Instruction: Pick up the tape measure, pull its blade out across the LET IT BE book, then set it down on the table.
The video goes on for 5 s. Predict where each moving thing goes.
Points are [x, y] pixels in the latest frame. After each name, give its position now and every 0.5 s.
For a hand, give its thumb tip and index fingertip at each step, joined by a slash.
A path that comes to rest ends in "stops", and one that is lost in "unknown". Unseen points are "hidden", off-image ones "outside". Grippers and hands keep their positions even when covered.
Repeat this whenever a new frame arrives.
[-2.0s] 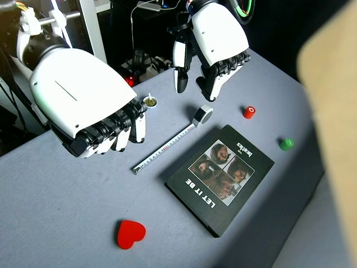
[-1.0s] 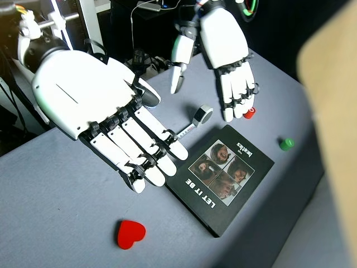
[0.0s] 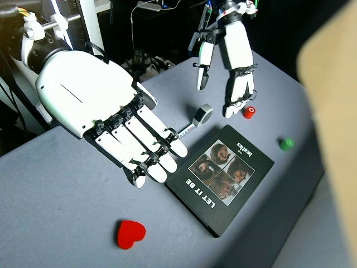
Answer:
right robot hand: [200, 89]/[227, 117] [199, 92]/[225, 117] [202, 95]/[230, 116] [193, 98]/[219, 119] [194, 101]/[218, 123] [196, 103]/[219, 124] [197, 104]/[220, 125] [194, 106]/[217, 126] [196, 107]/[218, 127] [195, 107]/[213, 125] [199, 107]/[208, 120]

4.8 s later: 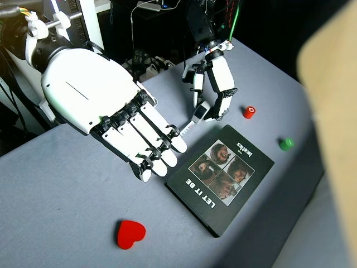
grey tape measure: [182, 133] [189, 138] [201, 144] [214, 149] [223, 149] [234, 149] [237, 149] stops
left robot hand: [152, 107] [170, 106] [184, 117] [188, 143] [191, 162] [199, 171] [202, 173] [205, 174] [207, 175] [208, 176] [210, 176]
right robot hand: [196, 107]/[205, 120] [203, 107]/[213, 121] [217, 109]/[229, 123] [233, 111]/[247, 126] [242, 111]/[256, 128] [250, 111]/[266, 128] [252, 111]/[268, 127] stops

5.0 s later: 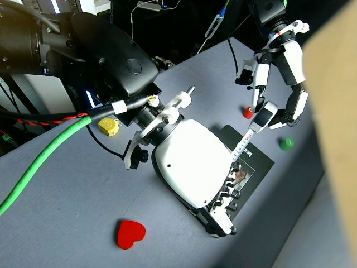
grey tape measure: [239, 149] [239, 149] [239, 149] [241, 149] [241, 149] [239, 148] [235, 150] [229, 157] [223, 164] [219, 170] [216, 173]
left robot hand: [210, 176] [210, 176] [210, 176] [211, 177] [212, 177] [213, 177] [209, 181] [197, 196] [177, 219] [161, 235] [153, 245]

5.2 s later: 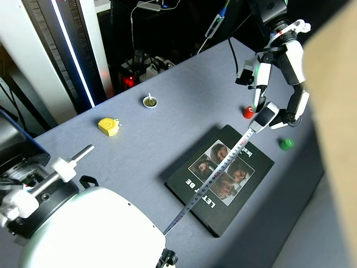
grey tape measure: [215, 175] [216, 174] [216, 174] [227, 176] [240, 167] [238, 167] [240, 166] [246, 164] [248, 161] [247, 158] [251, 159]
left robot hand: [151, 249] [151, 246] [152, 243] [164, 198] [181, 150] [173, 120] [167, 97] [170, 92] [166, 99] [162, 109] [155, 107]
right robot hand: [255, 111]/[272, 127] [257, 111]/[273, 127] [258, 111]/[274, 127] [263, 110]/[279, 126] [268, 108]/[284, 123] [266, 110]/[281, 126] [267, 111]/[281, 127] [271, 110]/[283, 125] [270, 109]/[281, 122] [269, 108]/[281, 122] [270, 111]/[282, 124]

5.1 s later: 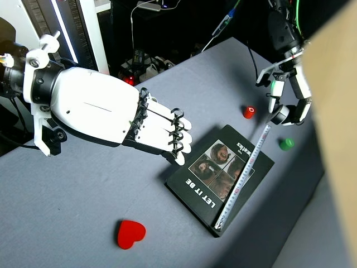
grey tape measure: [252, 160] [248, 158] [244, 160] [242, 157] [224, 146] [207, 135] [195, 136] [189, 142] [189, 148] [184, 149] [189, 152]
right robot hand: [271, 112]/[283, 125] [269, 110]/[282, 123] [271, 111]/[282, 124] [268, 108]/[281, 122] [255, 96]/[267, 111] [242, 83]/[253, 99] [230, 89]/[240, 104] [222, 96]/[231, 111] [219, 101]/[229, 115] [217, 104]/[228, 118] [215, 107]/[239, 128]

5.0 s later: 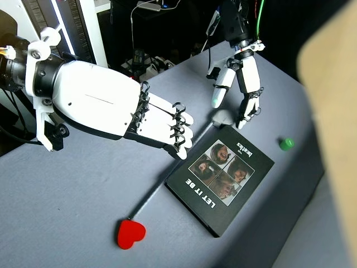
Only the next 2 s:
left robot hand: [153, 105] [153, 105] [143, 112] [137, 117] [137, 117]
right robot hand: [215, 107]/[239, 128] [230, 101]/[265, 129] [208, 91]/[238, 107] [180, 90]/[199, 95] [165, 96]/[175, 98]

